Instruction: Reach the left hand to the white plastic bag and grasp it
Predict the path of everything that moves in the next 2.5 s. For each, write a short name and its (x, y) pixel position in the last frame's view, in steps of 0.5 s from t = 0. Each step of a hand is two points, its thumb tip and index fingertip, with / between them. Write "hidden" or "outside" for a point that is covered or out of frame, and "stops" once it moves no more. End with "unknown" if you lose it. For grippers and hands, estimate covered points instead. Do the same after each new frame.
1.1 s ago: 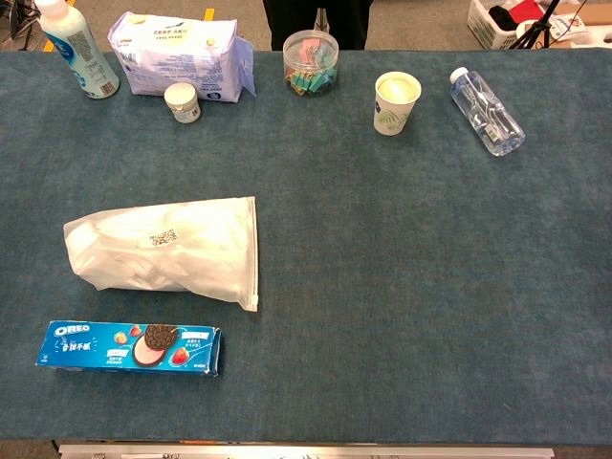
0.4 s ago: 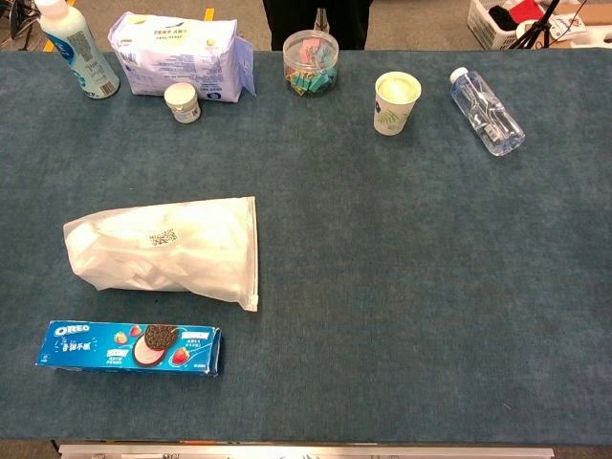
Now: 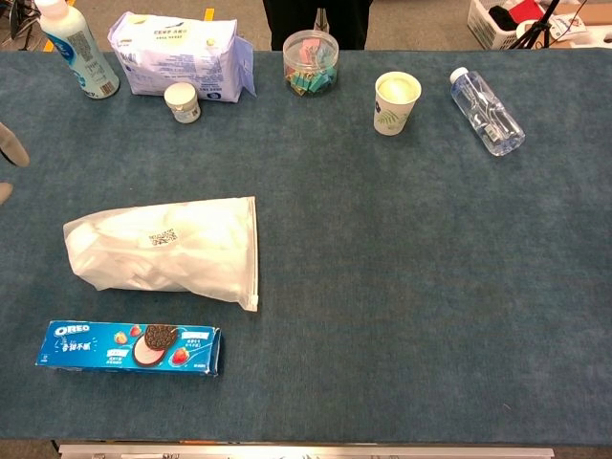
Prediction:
five-fingered robot hand: (10, 186)/(25, 163) (57, 204)/(88, 207) (92, 220)/(122, 229) (98, 250)/(127, 259) (102, 242)/(132, 251) (104, 243)/(134, 253)

